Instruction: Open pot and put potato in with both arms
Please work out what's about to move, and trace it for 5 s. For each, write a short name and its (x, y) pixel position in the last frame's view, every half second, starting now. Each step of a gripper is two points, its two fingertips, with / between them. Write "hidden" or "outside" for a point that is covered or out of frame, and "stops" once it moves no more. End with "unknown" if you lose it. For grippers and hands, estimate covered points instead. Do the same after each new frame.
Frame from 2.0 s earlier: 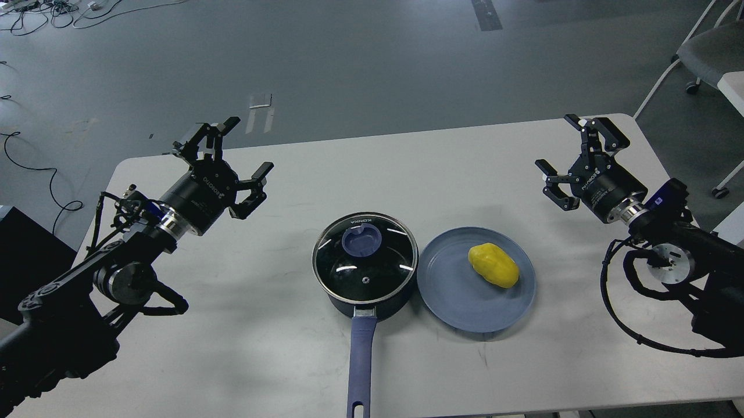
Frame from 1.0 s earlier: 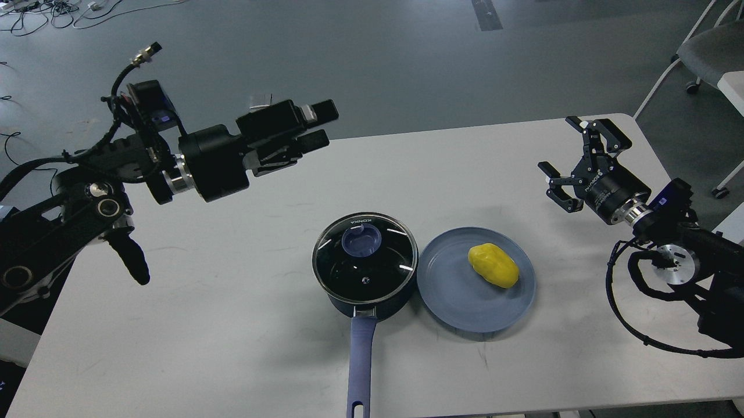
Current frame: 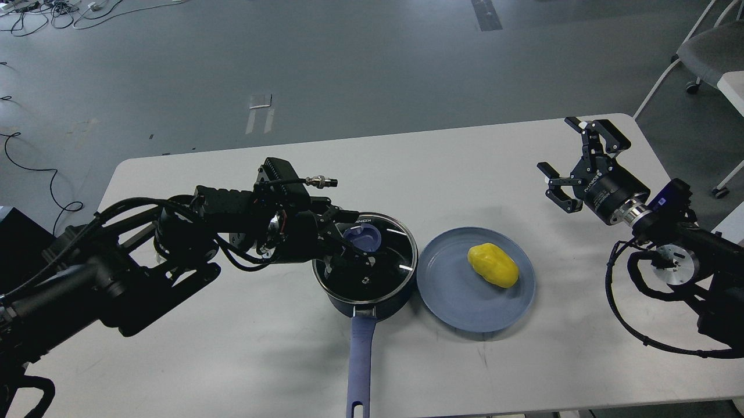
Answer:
glass pot lid with blue knob: (365, 257) (365, 257) (352, 236) (231, 243) (224, 267) (228, 283) stops
robot's left gripper: (386, 263)/(362, 225) (383, 255)/(374, 241) (367, 233)/(358, 218) (247, 236)/(236, 224) (243, 267)/(230, 257) (244, 289)/(214, 267) (232, 193)/(206, 198) (215, 104)/(238, 146) (216, 107)/(245, 147) stops
robot's right gripper: (565, 119)/(538, 161) (563, 120)/(536, 162) (563, 120)/(535, 162) (567, 117)/(540, 160) (567, 118)/(540, 160) (568, 119)/(541, 161) (586, 108)/(558, 151) (575, 121)/(552, 164) (552, 125)/(564, 157) (494, 222)/(522, 202) (483, 253)/(510, 230)

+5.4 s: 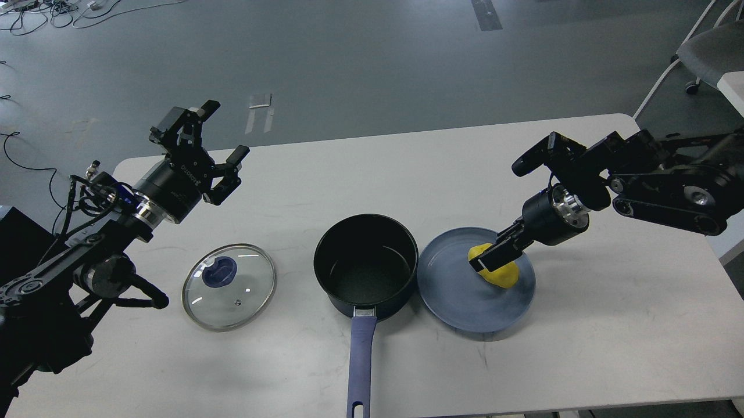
yellow potato: (493, 265) (492, 266) (490, 268) (465, 241) (414, 229) (372, 251) (368, 254) (374, 268) (365, 282) (371, 271) (372, 271)
robot's left gripper: (215, 101)/(245, 142) (213, 98)/(244, 139) (213, 97)/(244, 139) (211, 95)/(243, 136) (208, 93)/(241, 135) (208, 93)/(241, 134) (206, 90)/(240, 131) (207, 89)/(240, 131) (206, 89)/(240, 131) (209, 94)/(242, 135) (214, 108)/(249, 148)
robot's right gripper: (475, 270)/(501, 246) (471, 282)/(497, 257) (474, 283)/(491, 266) (472, 253)/(479, 246) (395, 239)/(402, 229) (352, 264)/(363, 252) (361, 265)/(374, 250) (363, 271)/(383, 247) (364, 240)/(392, 213) (446, 73)/(466, 105) (540, 89)/(516, 135)

